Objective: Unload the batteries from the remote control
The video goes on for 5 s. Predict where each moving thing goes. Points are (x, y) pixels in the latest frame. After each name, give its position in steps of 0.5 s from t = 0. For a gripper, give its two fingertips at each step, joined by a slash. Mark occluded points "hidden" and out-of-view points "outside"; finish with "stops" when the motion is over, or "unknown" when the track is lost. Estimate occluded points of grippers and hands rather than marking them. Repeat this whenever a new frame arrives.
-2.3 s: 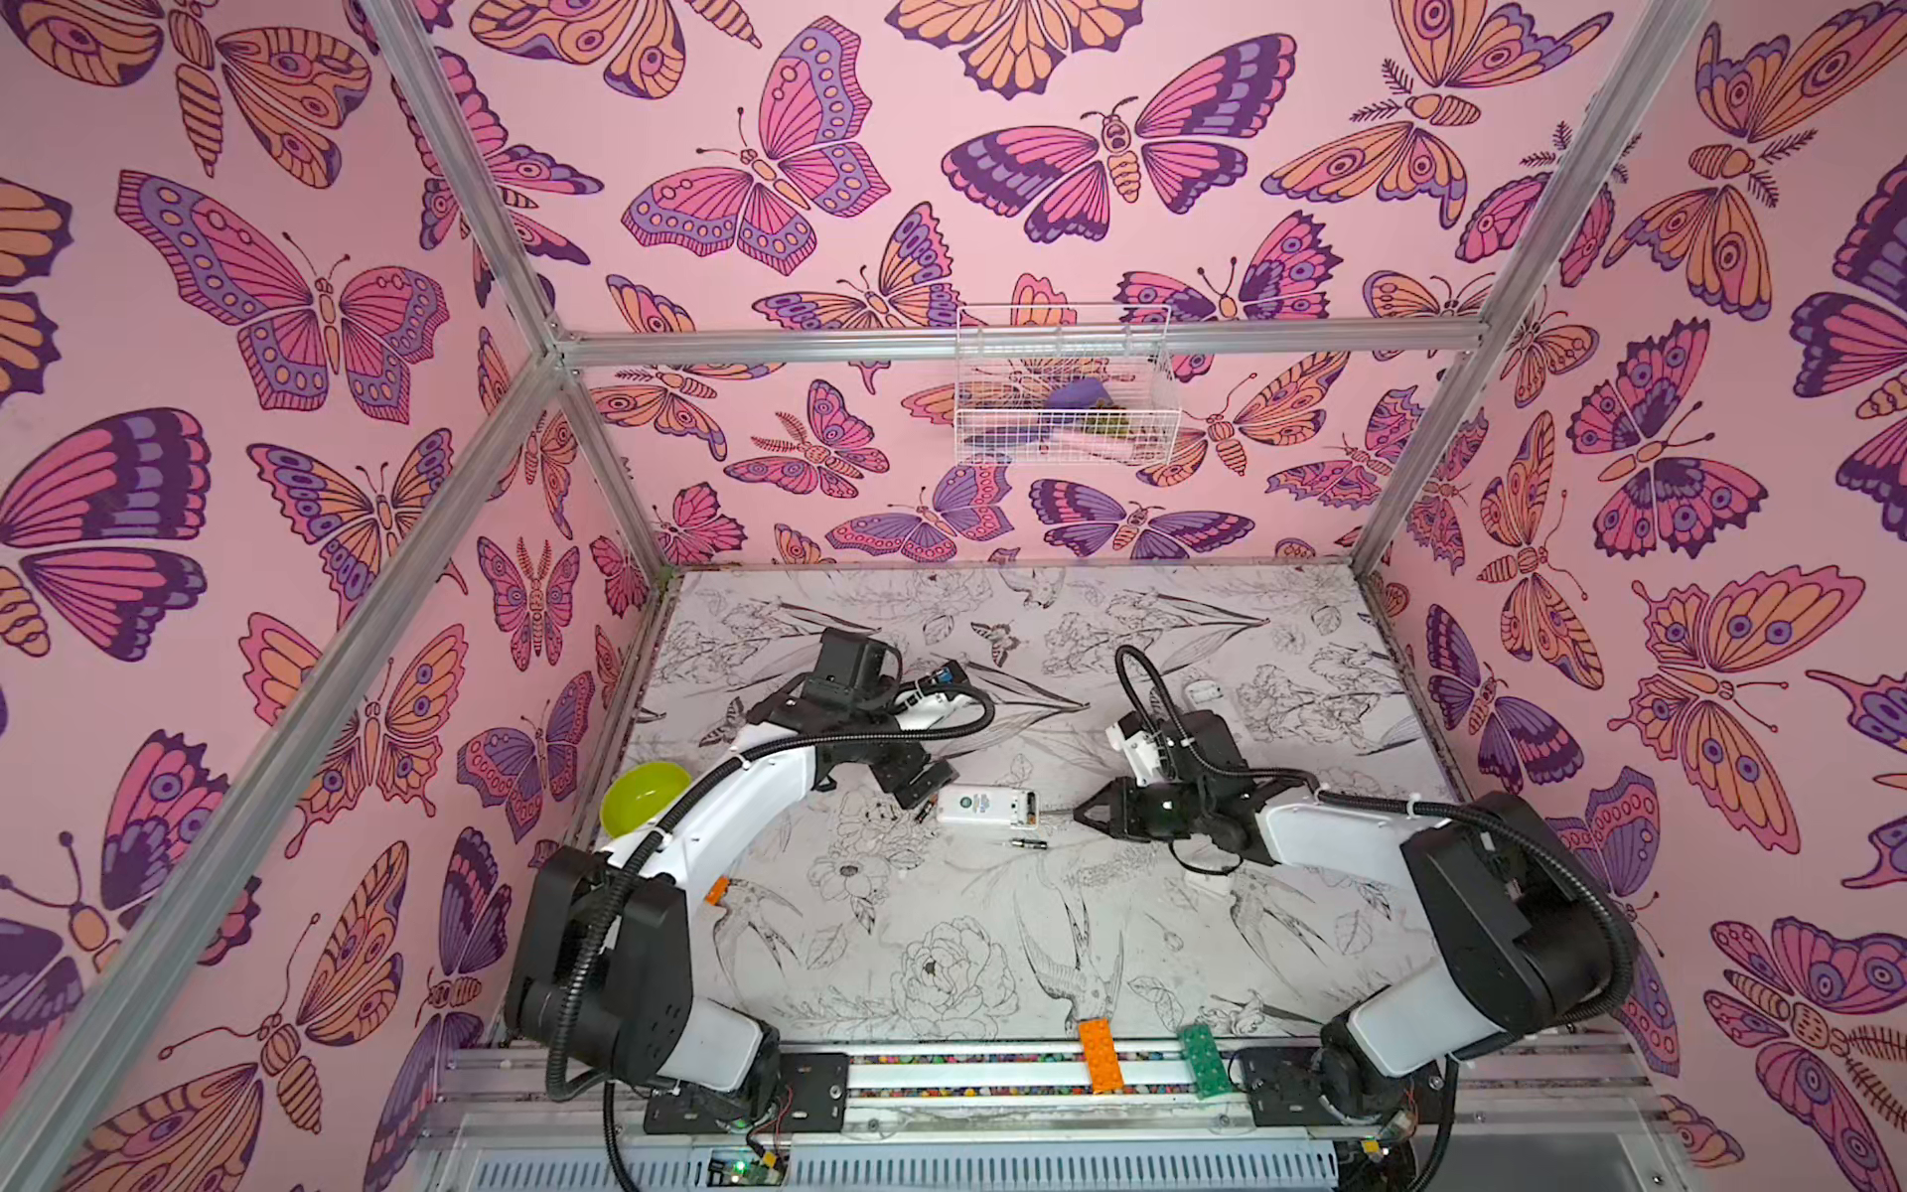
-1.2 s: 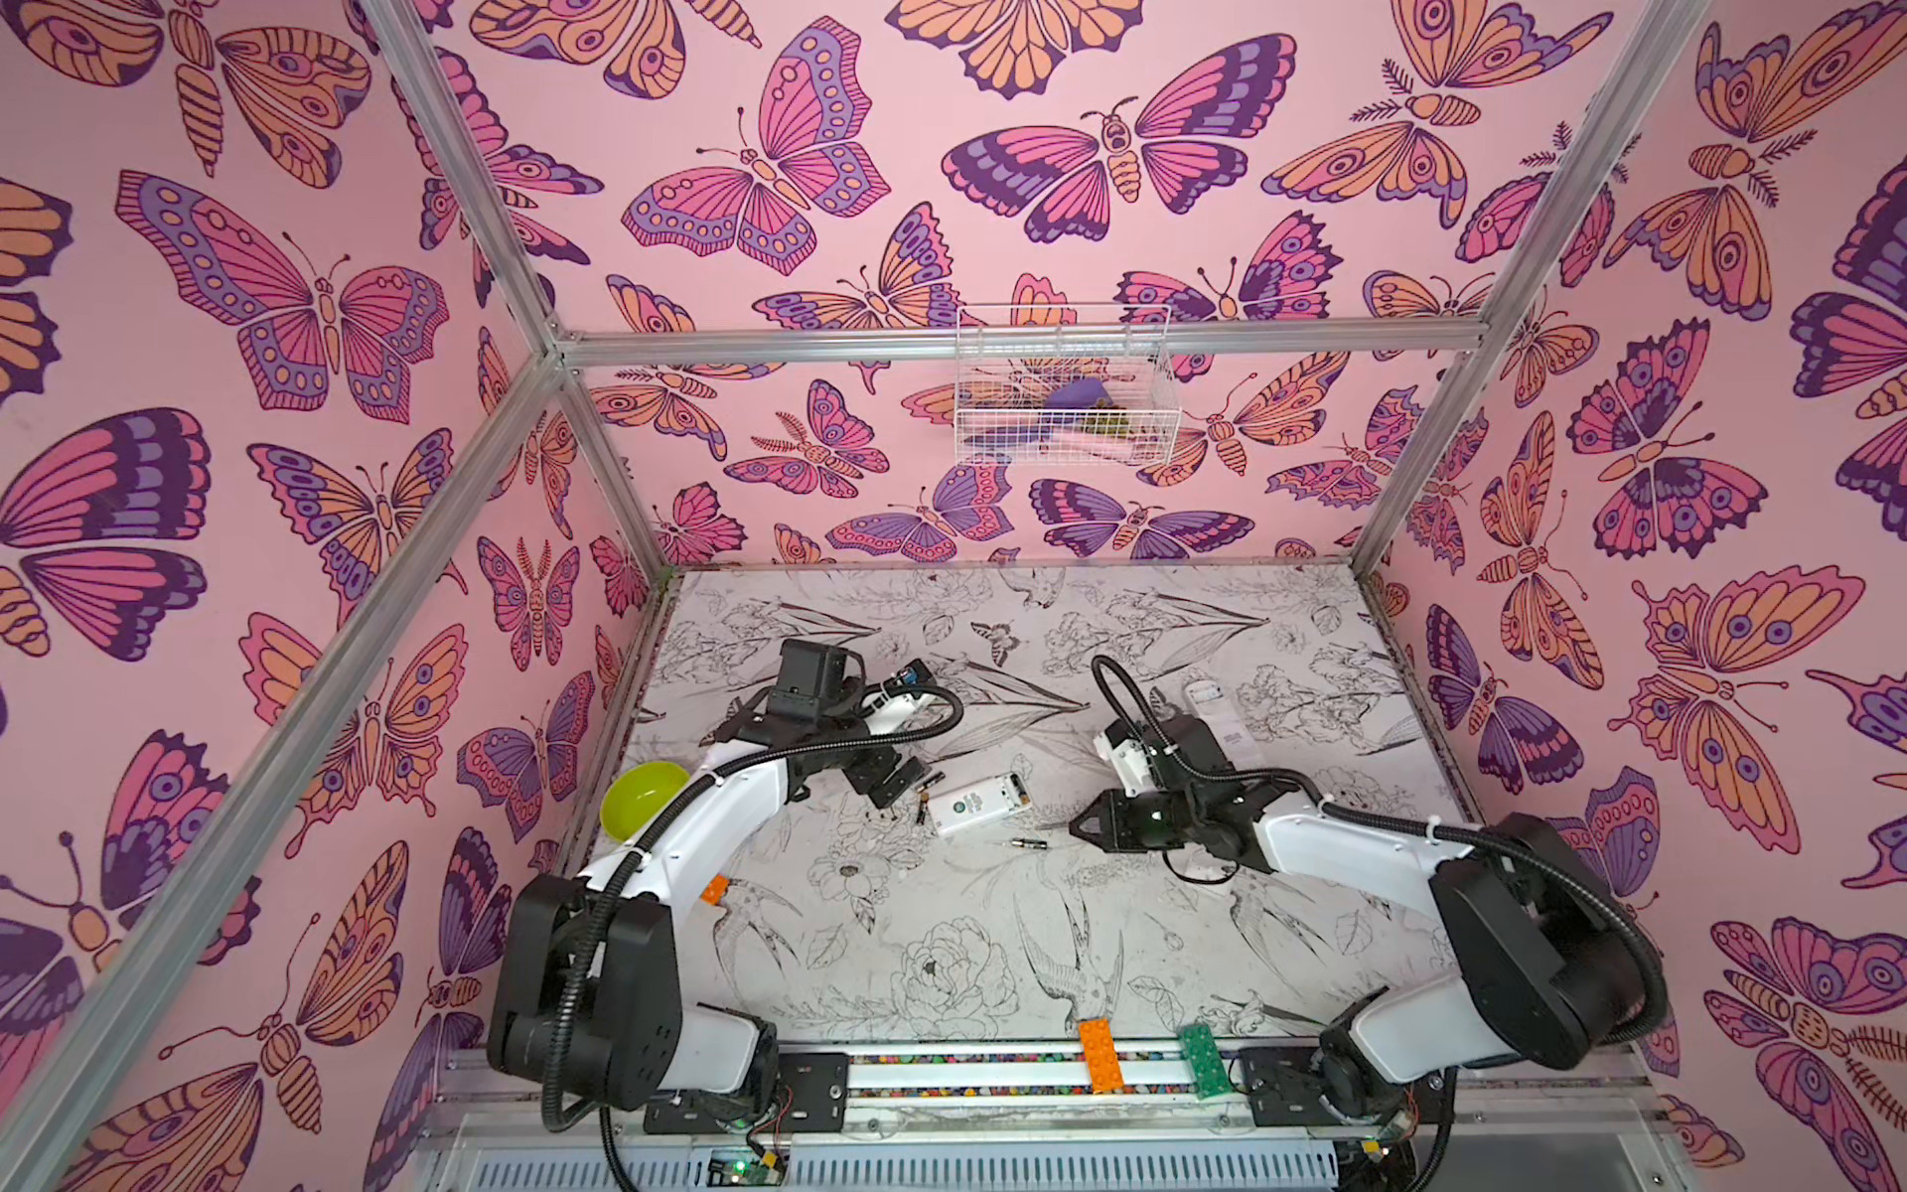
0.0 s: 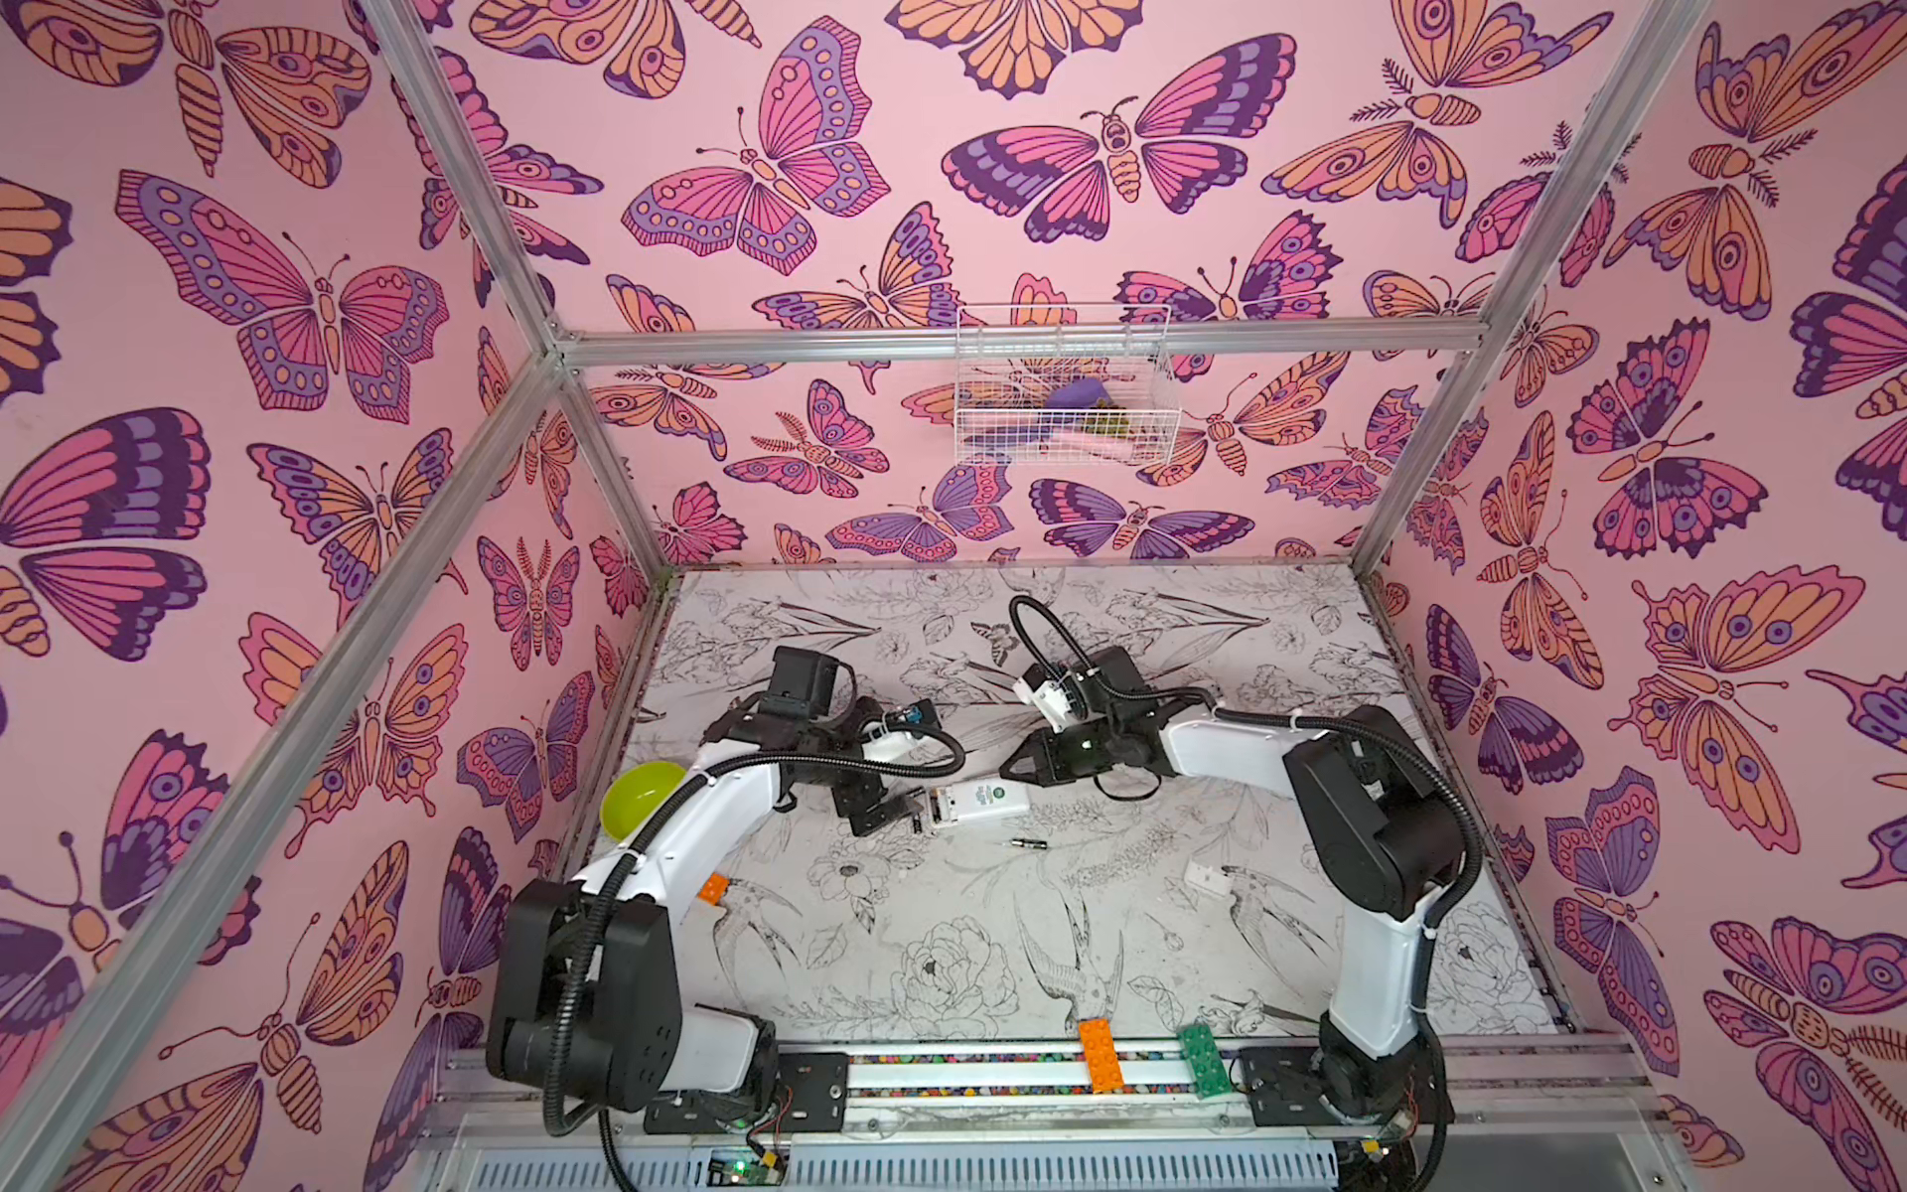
clear-handled screwdriver: (1007, 772) (1006, 776) (1005, 780) (1004, 784) (1001, 786) (997, 788) (993, 790) (995, 787) (1023, 781) (1068, 782) (1109, 793)
robot's left gripper: (896, 737)/(918, 809) (922, 766)/(932, 836) (937, 782)/(950, 846) (940, 786)/(954, 835) (939, 789)/(949, 829) (941, 791)/(948, 825) (941, 791)/(948, 826) (938, 785)/(950, 835) (885, 772)/(910, 843) (834, 820)/(861, 890) (789, 772)/(845, 820)
robot's right gripper: (1000, 773)/(1006, 772) (1013, 750)/(1020, 749) (1014, 789)/(1019, 791) (993, 788)/(998, 790) (990, 798)/(995, 800) (991, 803)/(996, 805) (981, 802)/(986, 803) (977, 803)/(982, 805) (1015, 783)/(1020, 784) (1066, 780)/(1072, 781) (1107, 792)/(1115, 792)

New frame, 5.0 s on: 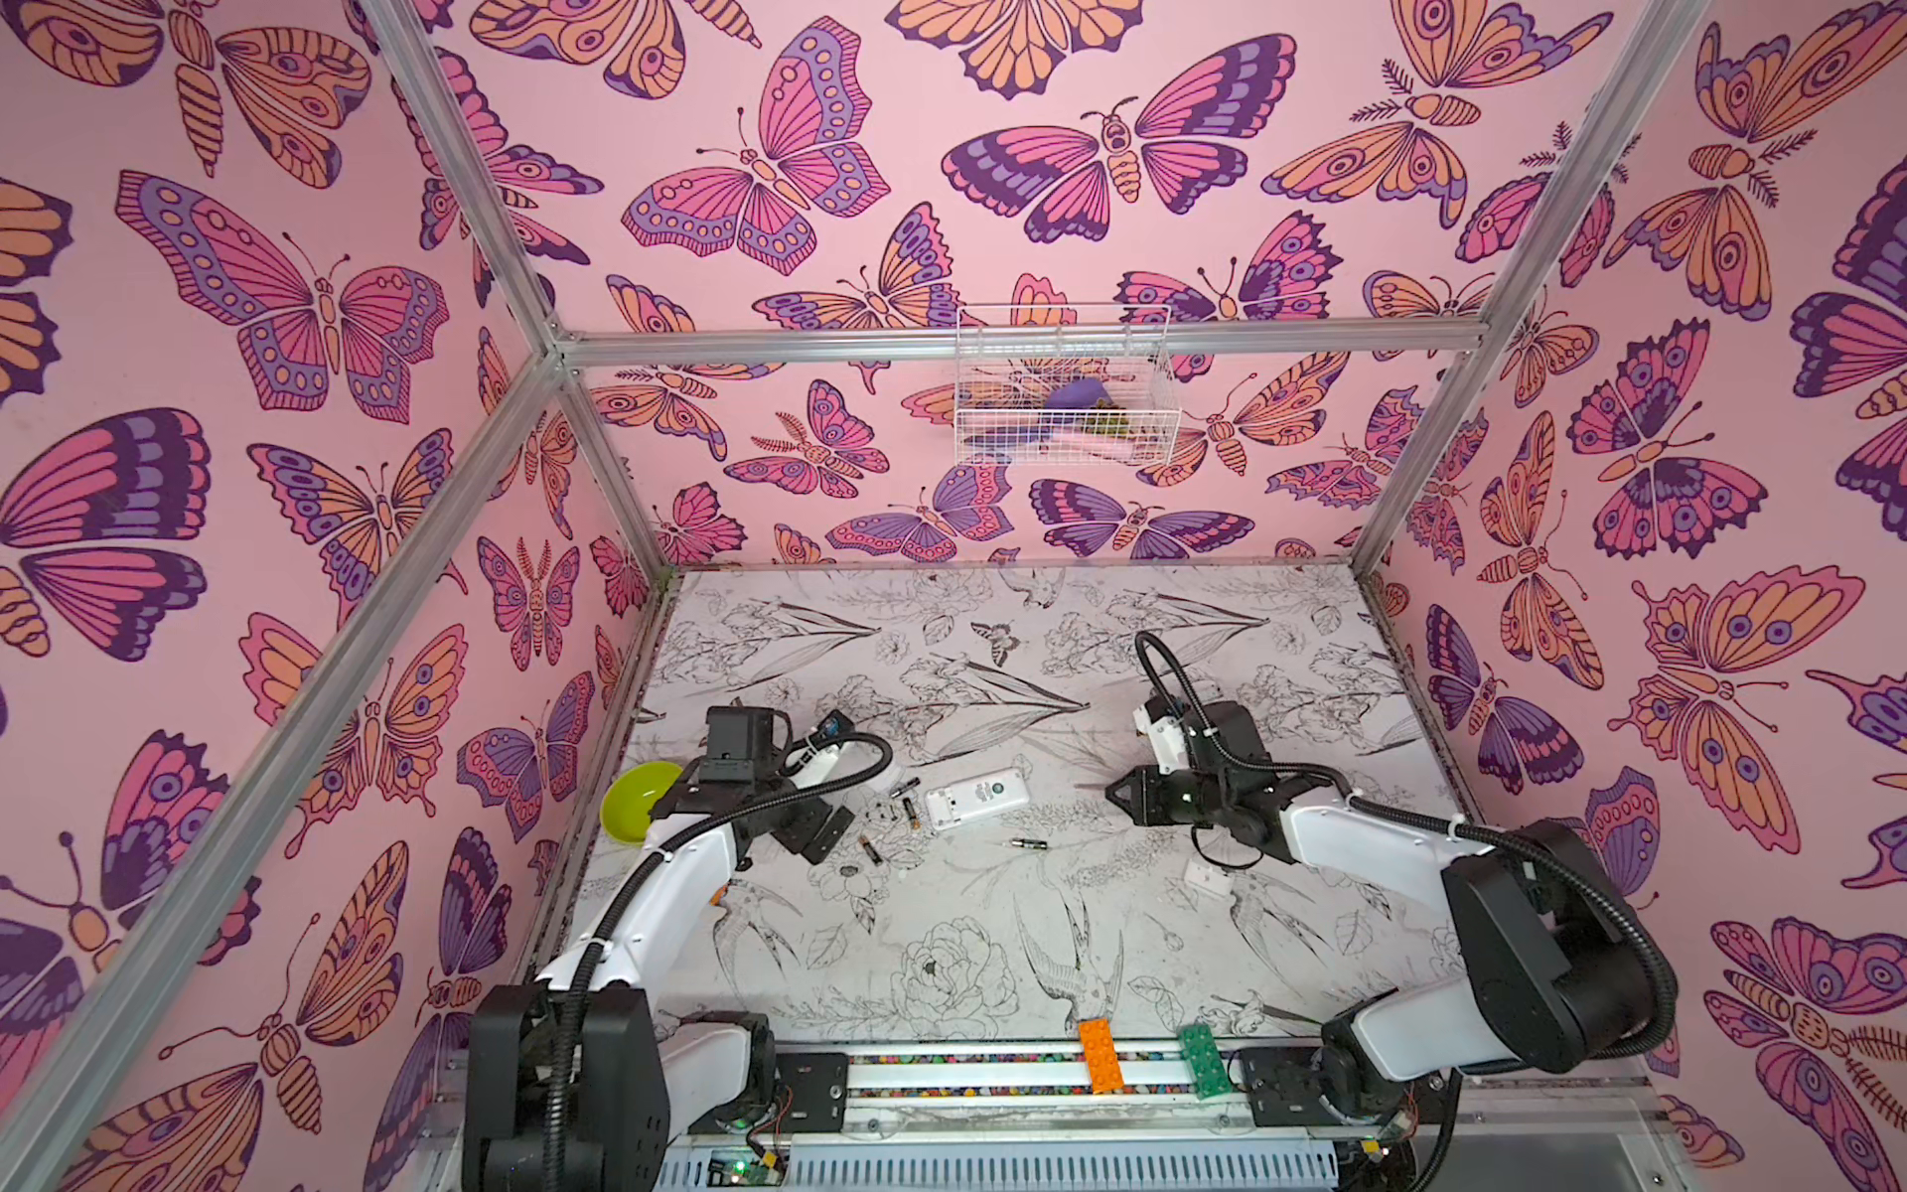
robot's left gripper: (789, 772)/(845, 820) (766, 742)/(837, 764) (761, 738)/(834, 750) (759, 739)/(832, 750) (759, 739)/(832, 750) (759, 737)/(832, 749) (782, 722)/(850, 742) (803, 735)/(866, 756) (784, 723)/(851, 737) (756, 731)/(826, 733) (754, 730)/(824, 731)
robot's right gripper: (1107, 792)/(1115, 792) (1121, 768)/(1130, 768) (1119, 760)/(1129, 760) (1107, 776)/(1118, 775) (1109, 780)/(1128, 778) (1155, 735)/(1195, 730) (1213, 741)/(1295, 739) (1245, 752)/(1329, 756) (1258, 743)/(1340, 749) (1241, 734)/(1318, 738) (1236, 729)/(1310, 732)

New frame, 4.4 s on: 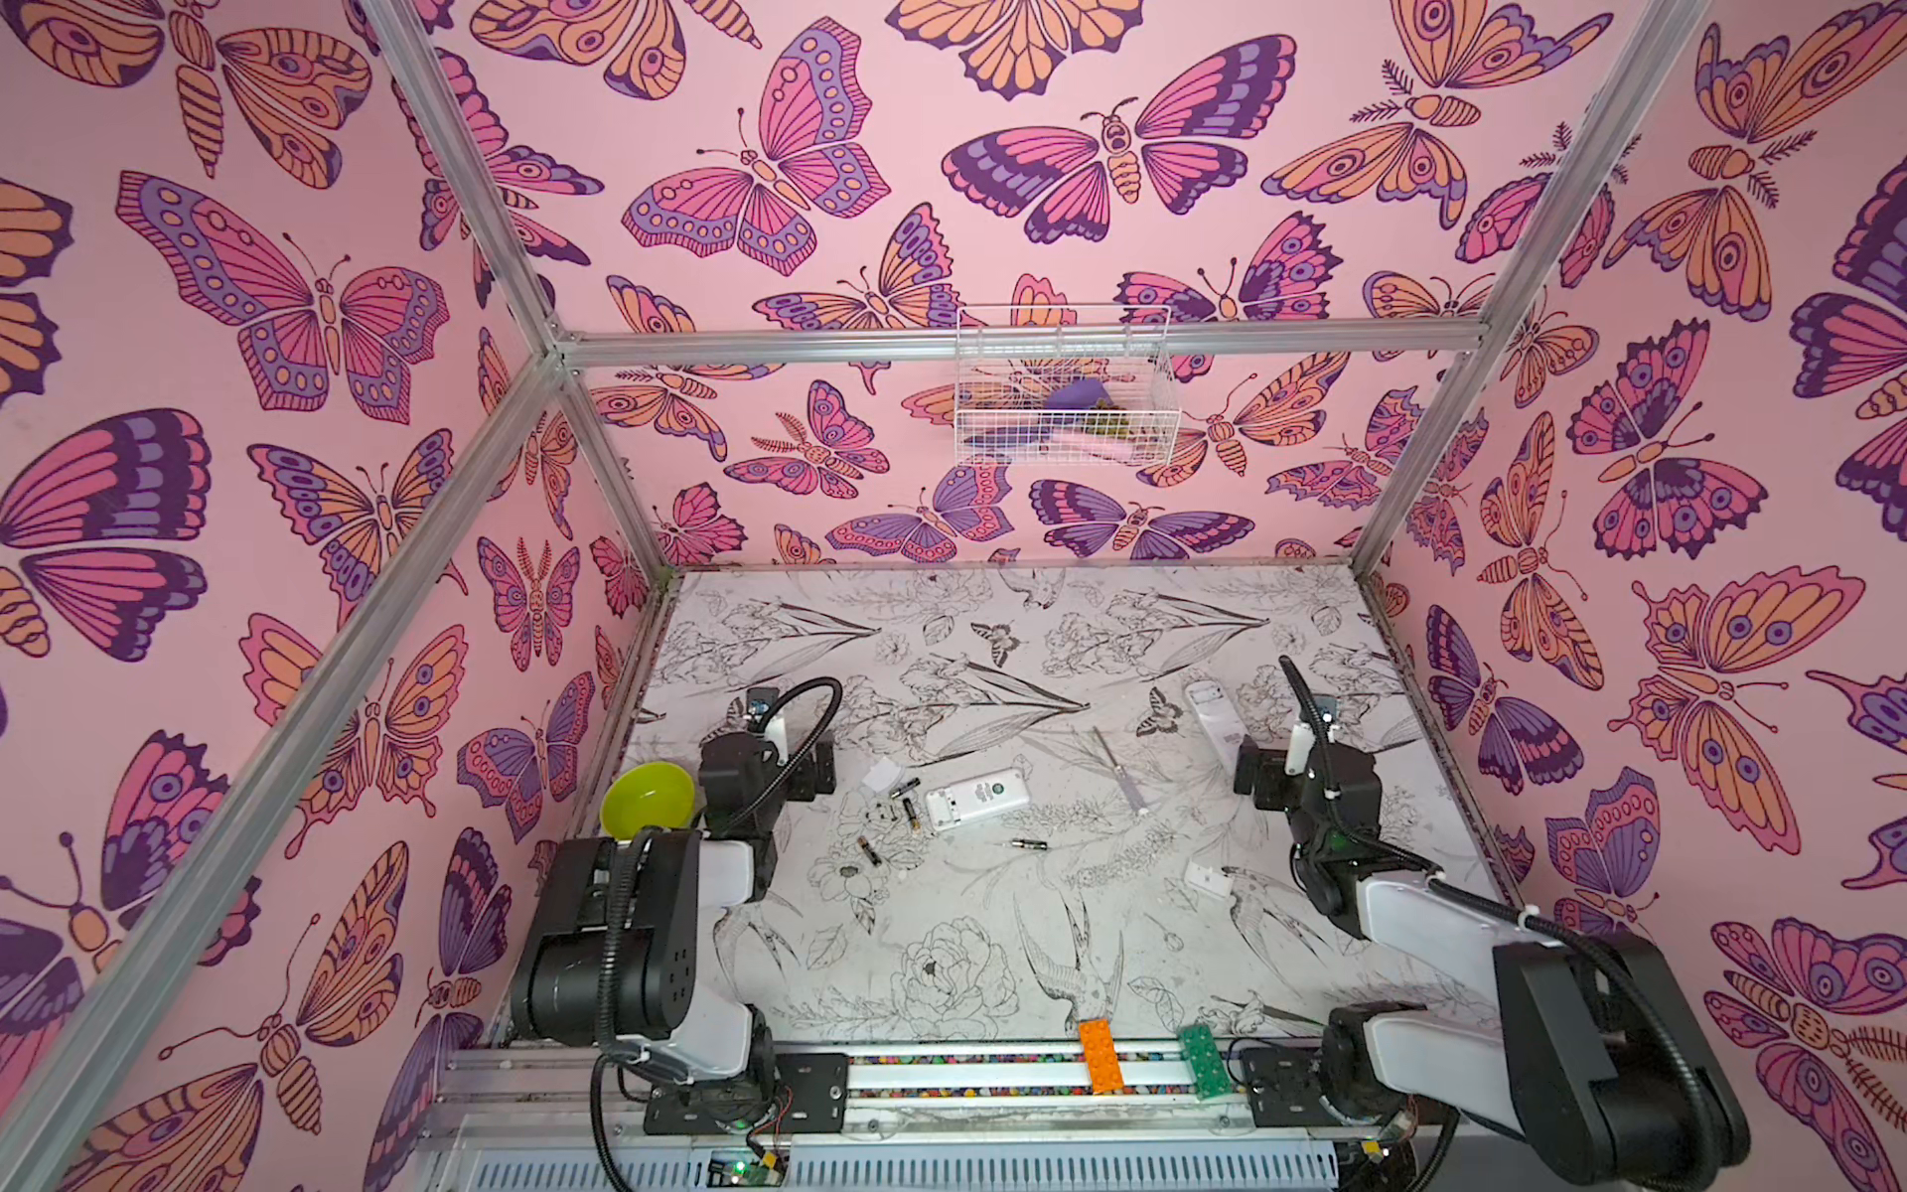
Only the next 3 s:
robot's right gripper: (1247, 738)/(1325, 742) (1233, 725)/(1307, 727) (1239, 724)/(1311, 729) (1242, 728)/(1315, 734) (1263, 699)/(1338, 714) (1258, 724)/(1333, 737) (1257, 716)/(1331, 729)

